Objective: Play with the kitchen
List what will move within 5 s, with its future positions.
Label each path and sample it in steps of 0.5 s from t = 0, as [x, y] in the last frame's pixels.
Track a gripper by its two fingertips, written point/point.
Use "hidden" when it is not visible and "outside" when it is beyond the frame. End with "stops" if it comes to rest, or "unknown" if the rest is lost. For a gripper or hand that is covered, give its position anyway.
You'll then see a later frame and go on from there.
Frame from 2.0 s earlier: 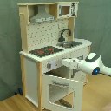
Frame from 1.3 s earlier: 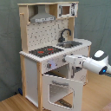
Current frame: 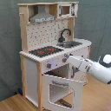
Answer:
gripper: [65, 54]/[70, 55] [66, 58]/[69, 58] [66, 61]/[69, 62] [67, 65]/[70, 68] [69, 71]/[71, 74] [71, 76]/[72, 80] [73, 81]/[73, 87] [72, 84]/[72, 91] [69, 85]/[69, 93] [70, 87]/[70, 97] [73, 86]/[73, 96]

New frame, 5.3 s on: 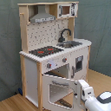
white toy oven door with window: [62, 96] [62, 93] [62, 91] [61, 88] [58, 86] [58, 86] [57, 85] stops
gripper: [75, 83]/[75, 93] [77, 80]/[77, 89] [74, 77]/[74, 86] [70, 75]/[71, 83] [67, 72]/[68, 80] [64, 69]/[66, 77] [63, 67]/[66, 75] [65, 66]/[67, 74] [64, 63]/[67, 70] [62, 62]/[67, 68] [61, 63]/[66, 68]

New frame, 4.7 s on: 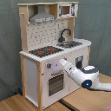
gripper: [62, 62]/[67, 68] [60, 63]/[66, 67] [59, 63]/[65, 66] [58, 62]/[65, 64] [57, 61]/[65, 61] [58, 61]/[65, 60] [58, 64]/[64, 62] [54, 71]/[60, 67] [50, 70]/[56, 66] [46, 68]/[53, 65] [45, 67]/[52, 65]

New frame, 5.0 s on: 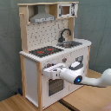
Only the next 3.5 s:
gripper: [45, 67]/[52, 65] [48, 66]/[48, 66] [48, 66]/[48, 66] [48, 66]/[48, 66] [48, 66]/[48, 66] [48, 66]/[48, 66] [48, 66]/[48, 66] [47, 64]/[49, 68]

